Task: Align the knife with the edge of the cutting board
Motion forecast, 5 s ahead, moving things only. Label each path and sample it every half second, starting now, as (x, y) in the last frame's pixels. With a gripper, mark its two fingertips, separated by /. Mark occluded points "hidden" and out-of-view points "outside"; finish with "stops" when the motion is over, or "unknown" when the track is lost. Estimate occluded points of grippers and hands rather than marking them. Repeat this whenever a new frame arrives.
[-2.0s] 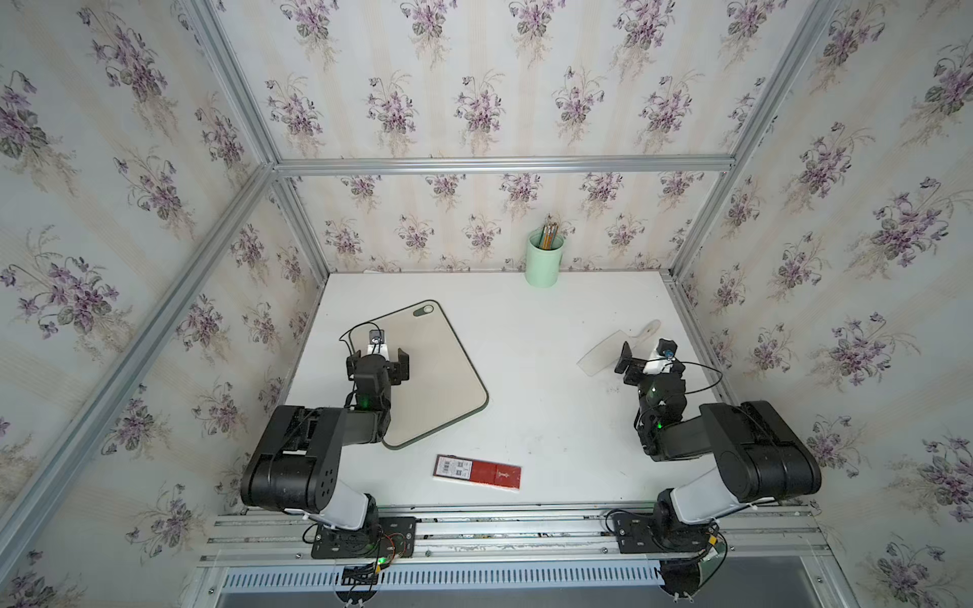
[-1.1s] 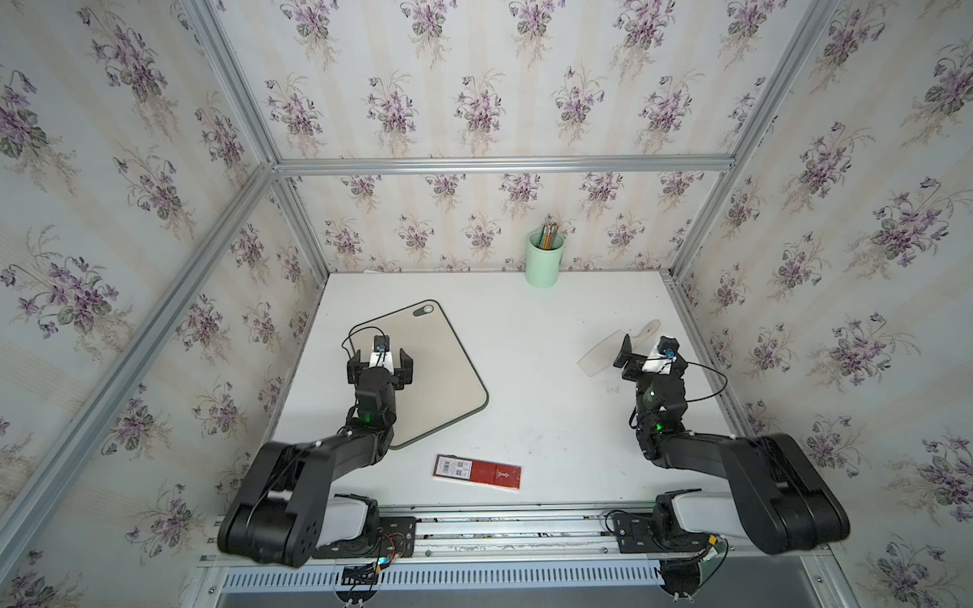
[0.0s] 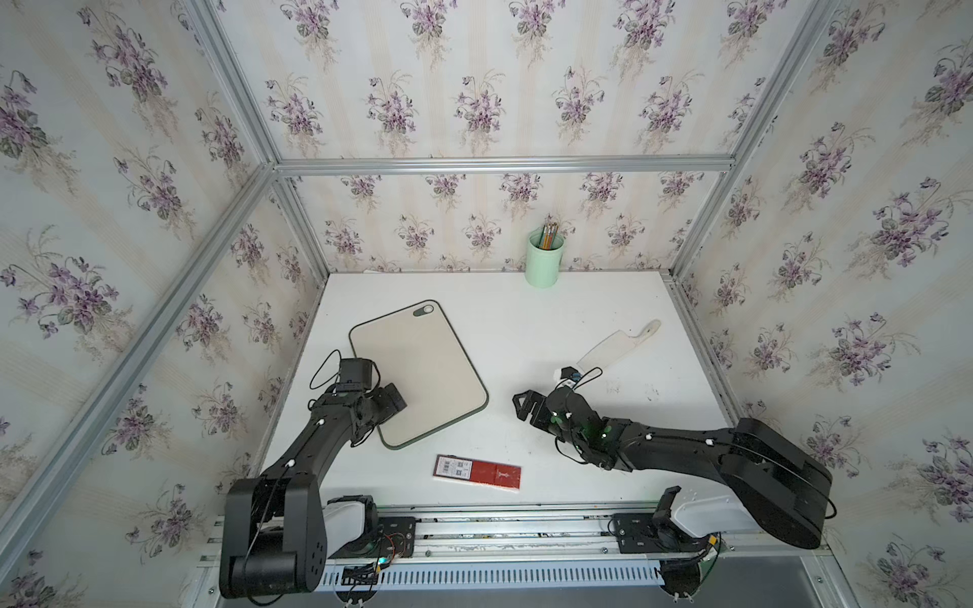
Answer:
beige cutting board with green rim: (417, 369) (430, 357) (447, 347) (447, 347) (447, 347) (448, 347) (463, 353) (481, 377) (485, 395) (485, 397) (487, 384)
robot's left gripper: (367, 426)/(399, 402) (401, 414)/(431, 395) (455, 390)/(490, 386) (388, 337)/(419, 320) (370, 335)/(396, 315) (364, 322)/(388, 302) (397, 327)/(422, 310) (404, 379)/(435, 367) (406, 417)/(440, 406) (405, 417)/(439, 405) (408, 398)/(441, 388)
robot's right gripper: (515, 398)/(543, 410) (505, 398)/(533, 411) (530, 370)/(558, 384) (519, 379)/(545, 392) (515, 384)/(541, 394) (510, 383)/(535, 393) (504, 380)/(530, 389) (520, 386)/(550, 394) (531, 393)/(561, 402) (533, 398)/(560, 407) (529, 388)/(559, 398)

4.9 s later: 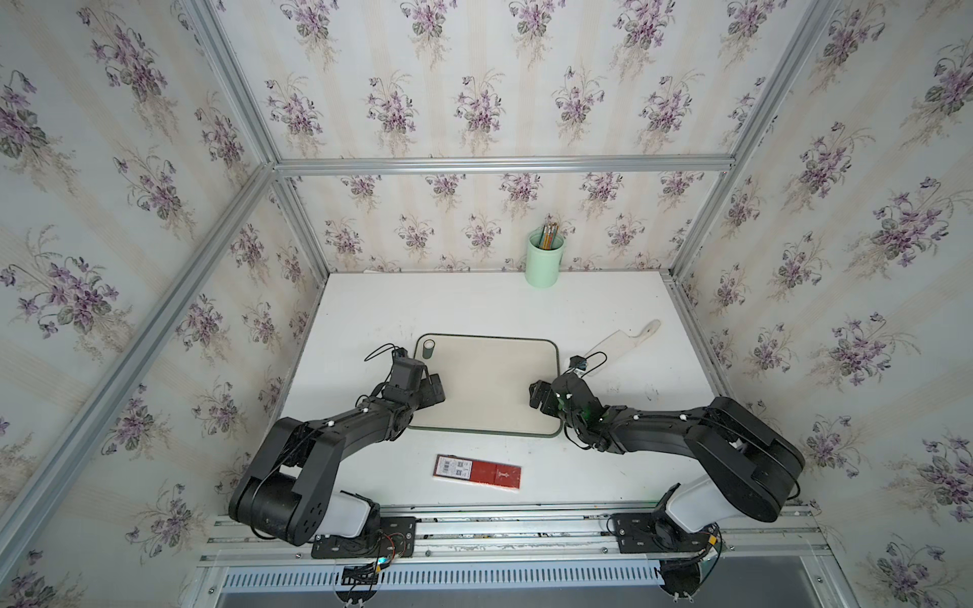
robot's left gripper: (408, 400)/(441, 390) (412, 396)/(444, 386) (416, 396)/(449, 387) (416, 395)/(449, 386) (410, 405)/(445, 395) (399, 391)/(434, 379) (413, 383)/(445, 371) (419, 371)/(450, 361) (418, 378)/(449, 367) (417, 384)/(448, 373) (416, 388)/(447, 377)
robot's right gripper: (529, 388)/(559, 398) (533, 388)/(562, 399) (537, 383)/(567, 394) (537, 381)/(567, 393) (533, 378)/(563, 389) (536, 368)/(567, 379) (533, 375)/(564, 387) (542, 371)/(571, 386) (549, 363)/(577, 378) stops

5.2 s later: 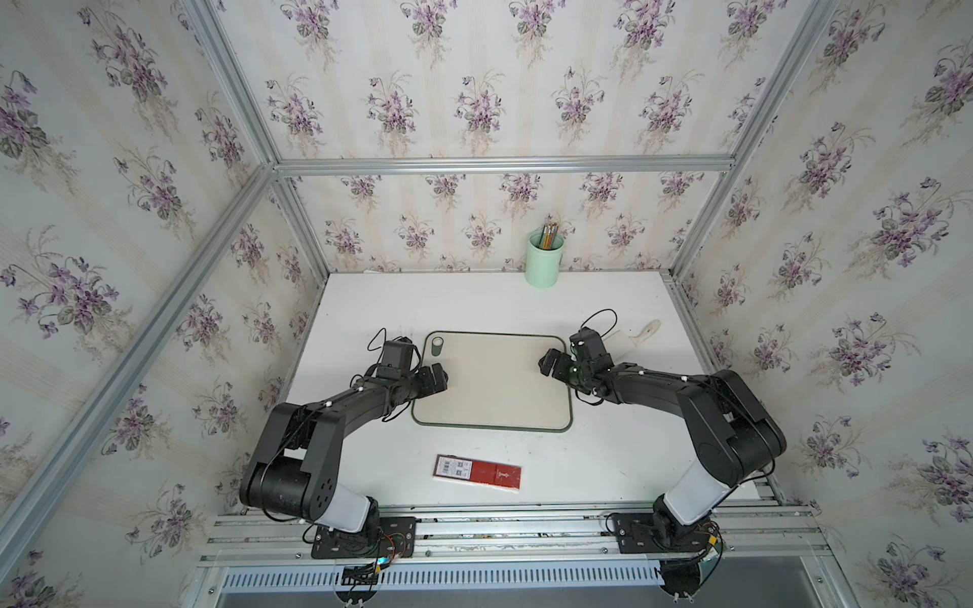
cream-colored knife: (614, 350) (614, 350) (614, 350) (614, 350) (616, 356) (624, 389) (613, 406) (604, 412) (599, 413) stops
robot's left gripper: (416, 389)/(447, 379) (415, 393)/(446, 381) (397, 384)/(431, 371) (384, 416)/(420, 403) stops
robot's right gripper: (540, 362)/(569, 376) (539, 359)/(567, 372) (574, 310)/(604, 323) (602, 301)/(631, 313) (627, 322)/(653, 340) (626, 373)/(651, 399) (599, 407)/(630, 429) (592, 435)/(618, 445) (597, 441)/(606, 444) (597, 444)/(607, 446) (590, 436)/(597, 438)

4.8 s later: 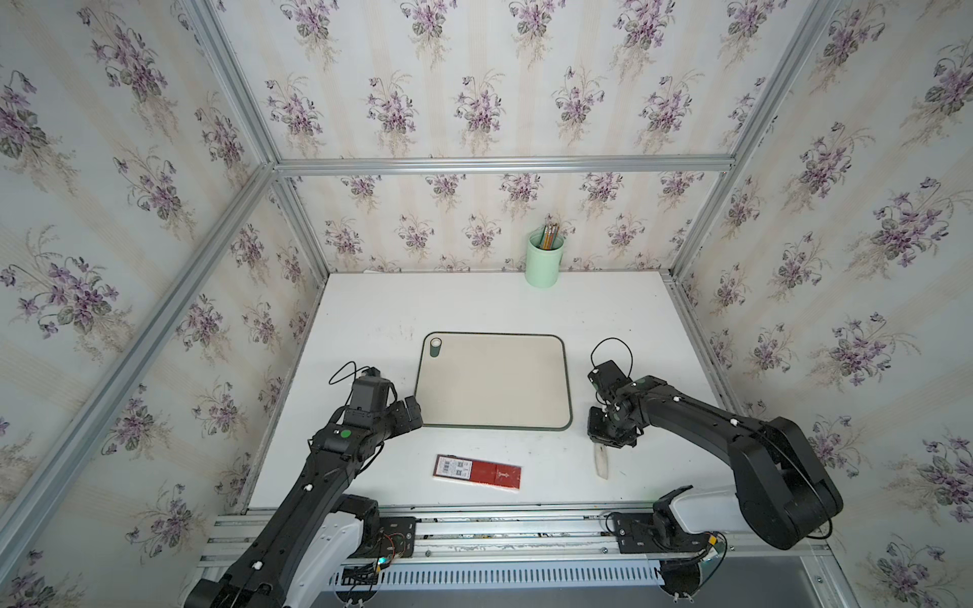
cream-colored knife: (596, 412) (591, 404) (579, 403) (570, 408) (562, 414) (557, 417) stops
robot's right gripper: (595, 440)/(601, 442) (587, 428)/(594, 431) (569, 429)/(577, 431) (557, 436)/(565, 437) (552, 441)/(560, 441) (546, 443)/(554, 443) stops

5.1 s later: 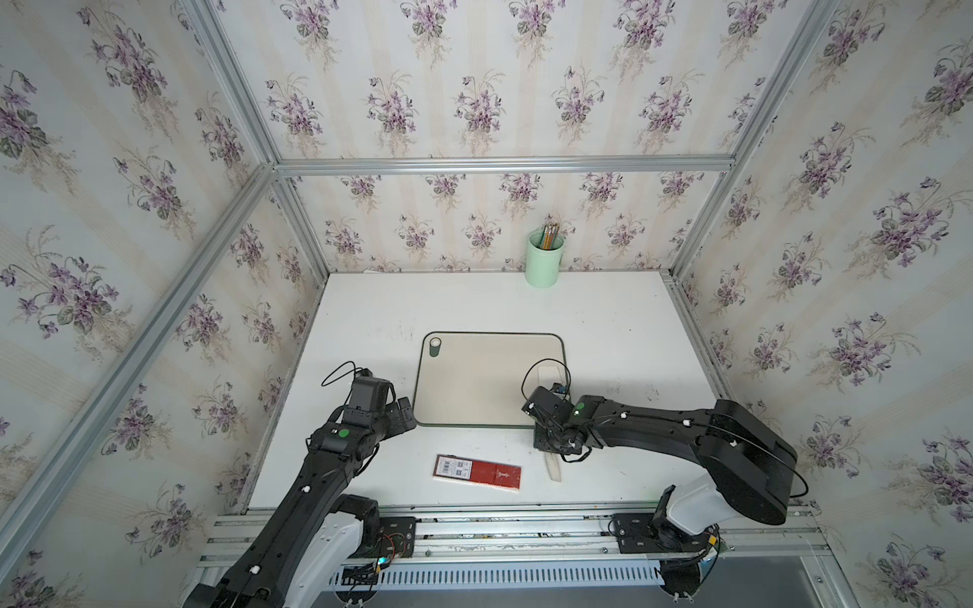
robot's left gripper: (370, 424)/(408, 410) (369, 424)/(408, 410) (369, 424)/(408, 410) (369, 424)/(408, 410) (369, 424)/(408, 410) (369, 424)/(408, 410) (369, 424)/(408, 410) (369, 424)/(408, 410) (369, 424)/(408, 409) (371, 411)/(410, 398) (357, 384)/(397, 379)
robot's right gripper: (543, 440)/(552, 441) (543, 440)/(552, 442) (544, 440)/(553, 442) (538, 437)/(554, 441) (543, 439)/(553, 441) (544, 439)/(553, 441) (543, 438)/(556, 442) (542, 437)/(557, 442) (537, 437)/(561, 444) (557, 371)/(599, 370) (623, 363)/(663, 372)

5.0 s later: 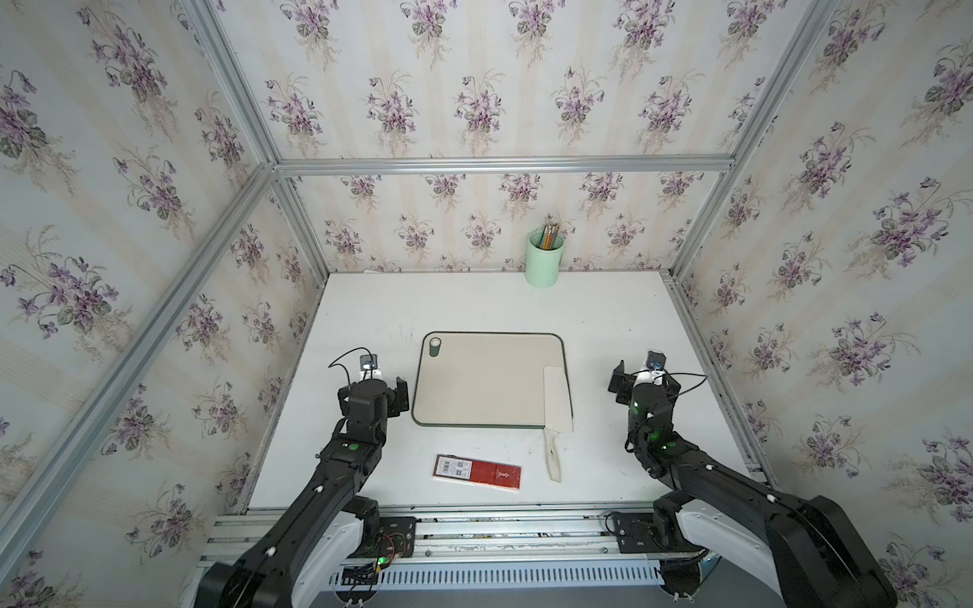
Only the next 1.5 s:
robot's left gripper: (357, 384)/(397, 379) (365, 357)/(402, 357) stops
robot's right gripper: (623, 363)/(663, 372) (639, 355)/(677, 367) (628, 344)/(667, 352) (626, 343)/(665, 350)

